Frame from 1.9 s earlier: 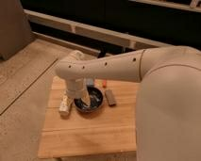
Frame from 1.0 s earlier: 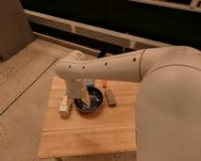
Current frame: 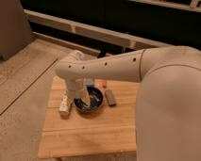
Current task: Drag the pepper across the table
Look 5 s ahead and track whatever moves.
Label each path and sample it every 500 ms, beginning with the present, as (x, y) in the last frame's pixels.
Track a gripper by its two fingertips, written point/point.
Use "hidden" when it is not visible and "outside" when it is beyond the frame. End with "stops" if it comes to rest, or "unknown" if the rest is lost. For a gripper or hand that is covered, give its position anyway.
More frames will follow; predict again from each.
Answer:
robot's right gripper: (70, 106)/(89, 104) (69, 97)/(89, 94) (59, 85)/(80, 77) (62, 84)/(81, 76) (70, 77)/(88, 68) (74, 75)/(92, 68) (73, 81)/(90, 73) (75, 77)/(91, 69) (87, 71)/(102, 65) (99, 69)/(114, 66) (99, 70)/(114, 67)

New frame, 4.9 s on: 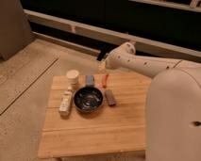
red chili pepper: (105, 80) (105, 80) (105, 80) (105, 80) (105, 80) (105, 75) (102, 67) (82, 56) (56, 66) (42, 73) (37, 79)
robot's right gripper: (99, 70)/(114, 67) (100, 72)/(114, 70) (94, 80)/(108, 79) (97, 80)/(111, 80) (100, 82)/(111, 81) (105, 80)/(106, 80) (99, 59)/(100, 59) (77, 55)/(78, 55) (52, 67)/(52, 66) (32, 84)/(32, 83) (29, 90)/(33, 82)

